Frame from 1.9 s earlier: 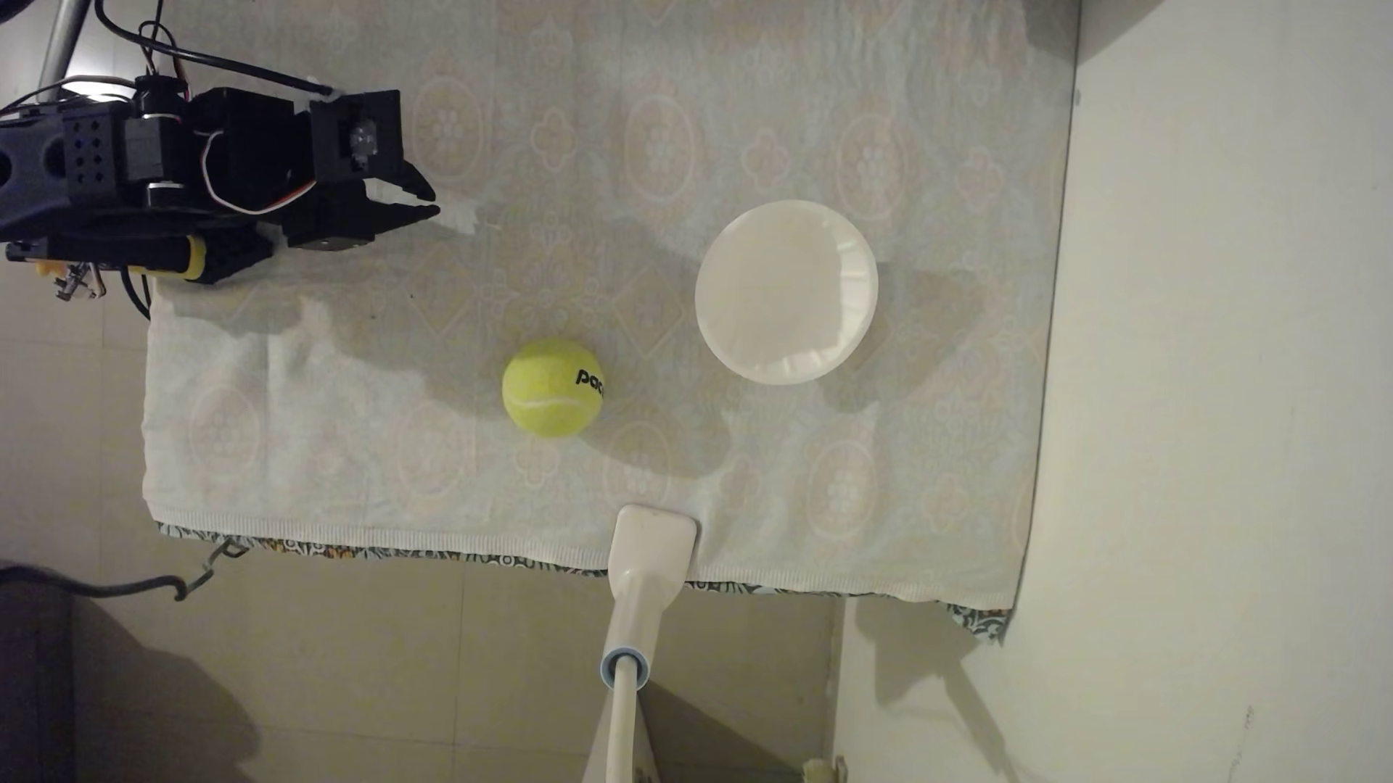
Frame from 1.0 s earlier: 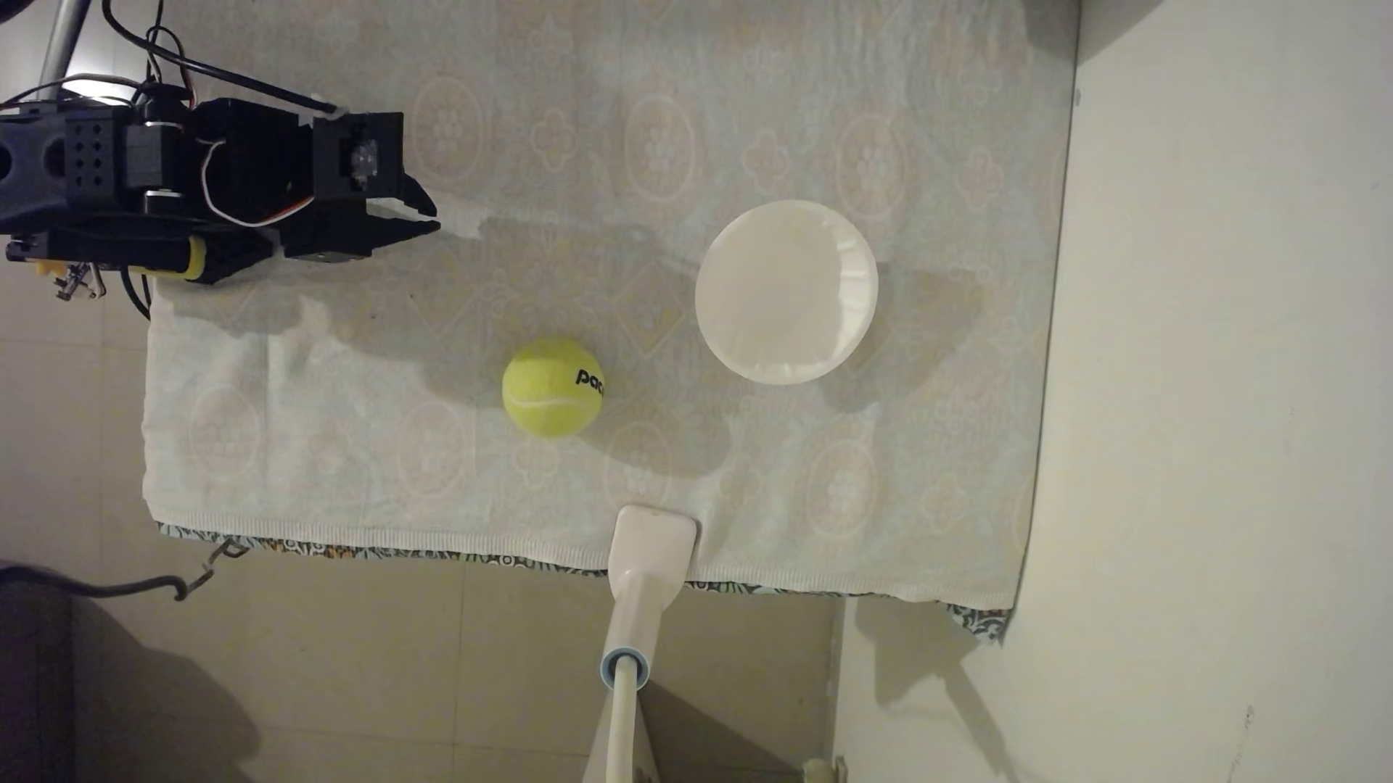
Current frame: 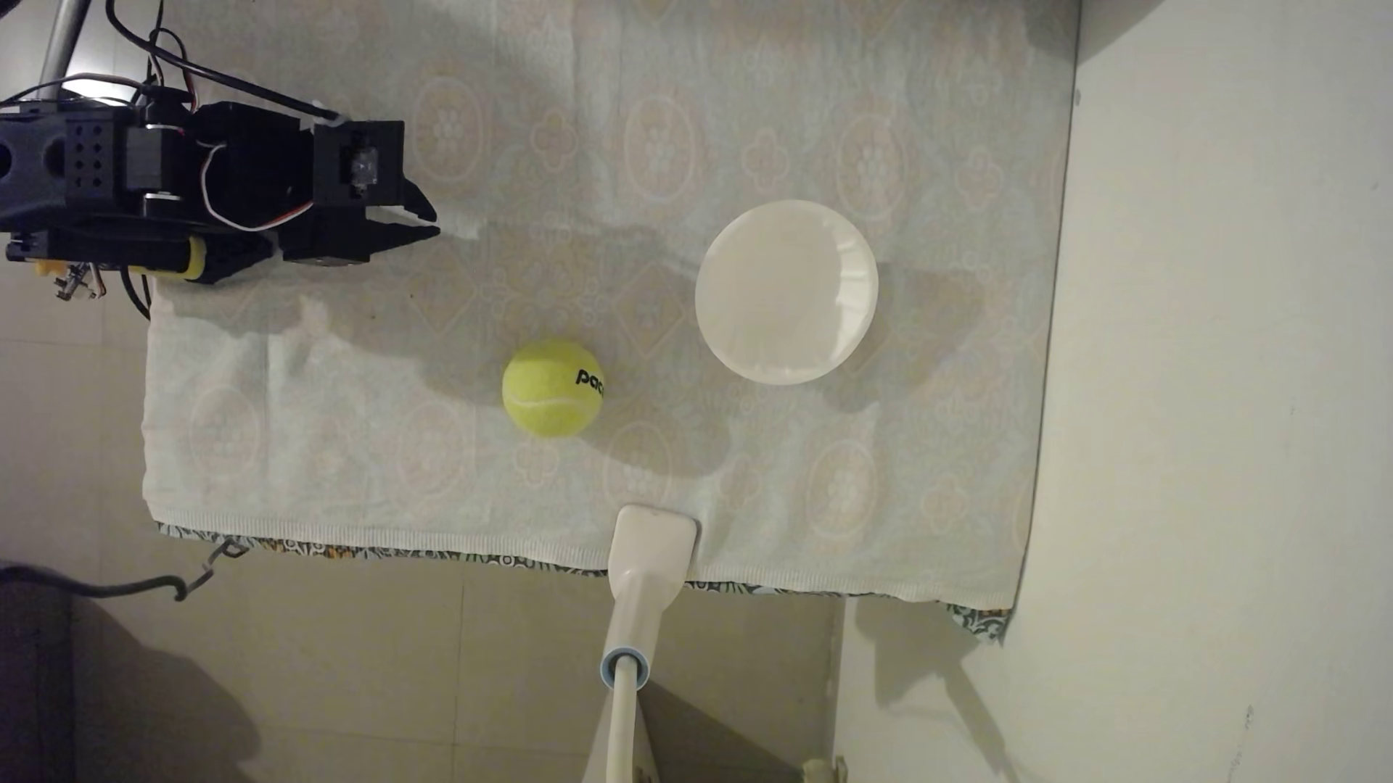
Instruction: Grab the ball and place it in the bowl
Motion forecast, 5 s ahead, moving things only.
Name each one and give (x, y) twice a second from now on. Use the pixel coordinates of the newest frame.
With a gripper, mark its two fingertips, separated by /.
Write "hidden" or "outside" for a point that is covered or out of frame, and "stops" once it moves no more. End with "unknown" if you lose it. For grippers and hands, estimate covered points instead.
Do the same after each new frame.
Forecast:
black robot gripper: (438, 220)/(440, 231) (427, 229)/(430, 240) (416, 238)/(420, 249) (407, 248)/(410, 259) (413, 252)/(416, 264) (431, 261)/(435, 272) (444, 285)/(446, 298) (464, 309)/(466, 322) (481, 346)/(483, 361) (506, 360)/(501, 385) (539, 341)/(518, 404)

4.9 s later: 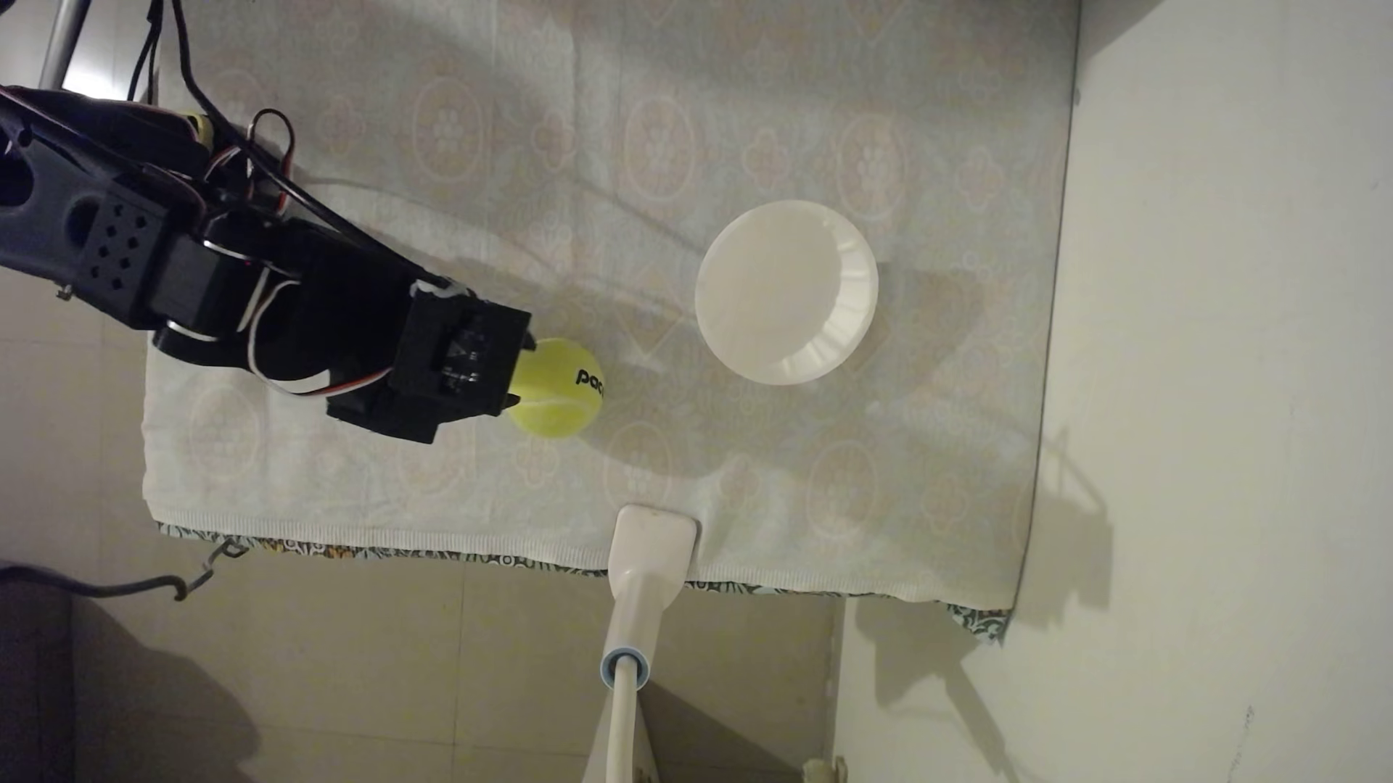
yellow tennis ball: (553, 389) (553, 389) (553, 389) (553, 389) (553, 389) (553, 387) (550, 388) (548, 389) (547, 376) (564, 355) (630, 335)
black robot gripper: (535, 346)/(520, 400) (553, 323)/(509, 419) (566, 321)/(509, 432) (577, 337)/(517, 439) (585, 341)/(525, 439) (592, 335)/(534, 435) (593, 335)/(536, 435) (591, 340)/(535, 437) (587, 326)/(537, 426) (601, 299)/(561, 411) (665, 269)/(636, 395)

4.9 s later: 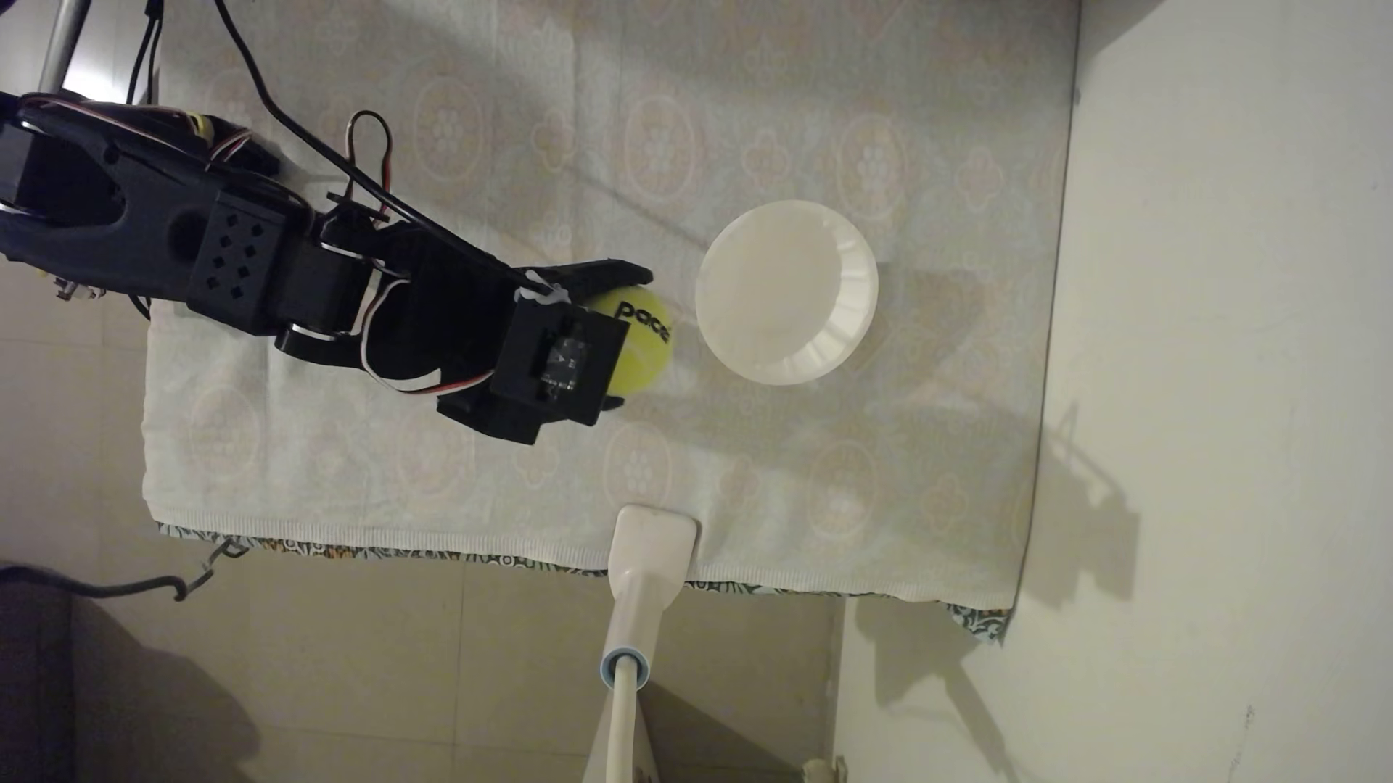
yellow tennis ball: (618, 341) (677, 308) (729, 280) (751, 276) (744, 265) (736, 250) (729, 249) stops
white bowl: (786, 291) (786, 291) (786, 291) (786, 291) (768, 272) (747, 248) (740, 248) stops
black robot gripper: (653, 276)/(625, 402) (711, 241)/(683, 366) (762, 214)/(733, 336) (784, 218)/(753, 333) (783, 201)/(754, 333) (781, 181)/(755, 333) (745, 163)/(727, 325) (710, 146)/(699, 318) (617, 148)/(611, 273) (525, 150)/(522, 228) (497, 193)/(497, 234)

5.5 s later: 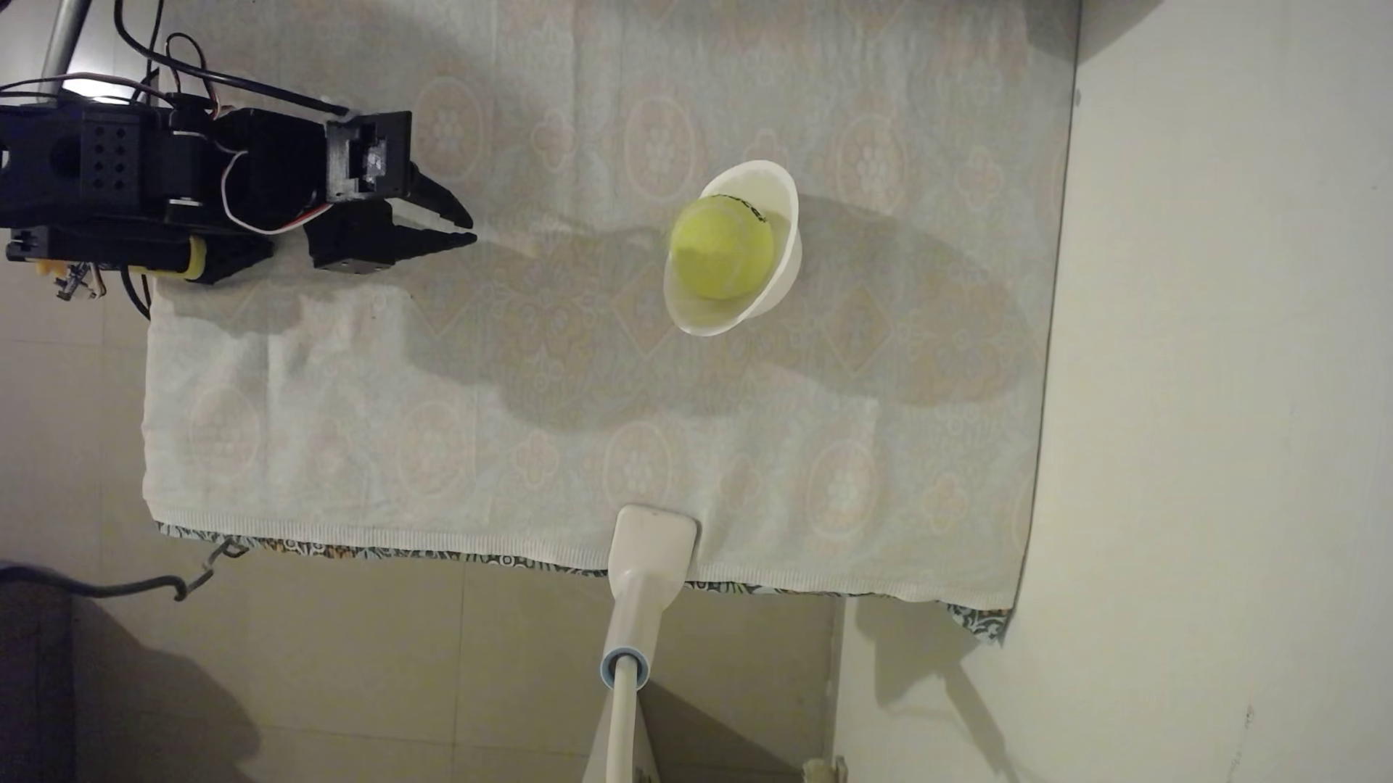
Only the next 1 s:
black robot gripper: (472, 224)/(477, 237) (459, 219)/(463, 232) (445, 214)/(449, 227)

